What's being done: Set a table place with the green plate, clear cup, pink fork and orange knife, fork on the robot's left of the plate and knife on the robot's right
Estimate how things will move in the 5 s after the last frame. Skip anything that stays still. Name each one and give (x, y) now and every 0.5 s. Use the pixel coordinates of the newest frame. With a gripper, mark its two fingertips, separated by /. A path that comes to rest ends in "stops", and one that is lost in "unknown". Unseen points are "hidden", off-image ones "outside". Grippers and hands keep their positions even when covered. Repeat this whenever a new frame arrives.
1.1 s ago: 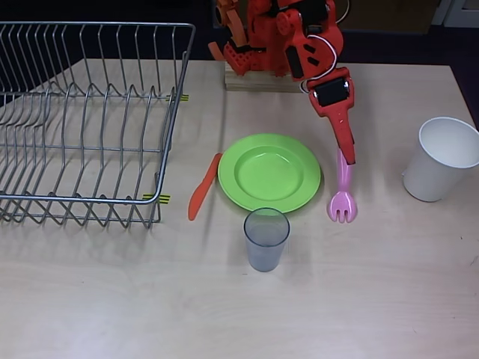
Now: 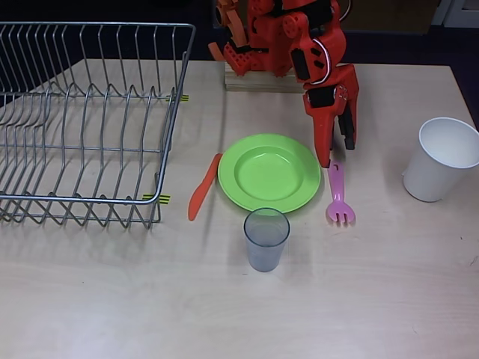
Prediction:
gripper: (351, 152)/(331, 172) (367, 145)/(366, 147) (305, 154)/(305, 154) (252, 143)/(252, 143) (255, 127)/(255, 127) (264, 126)/(264, 126) stops

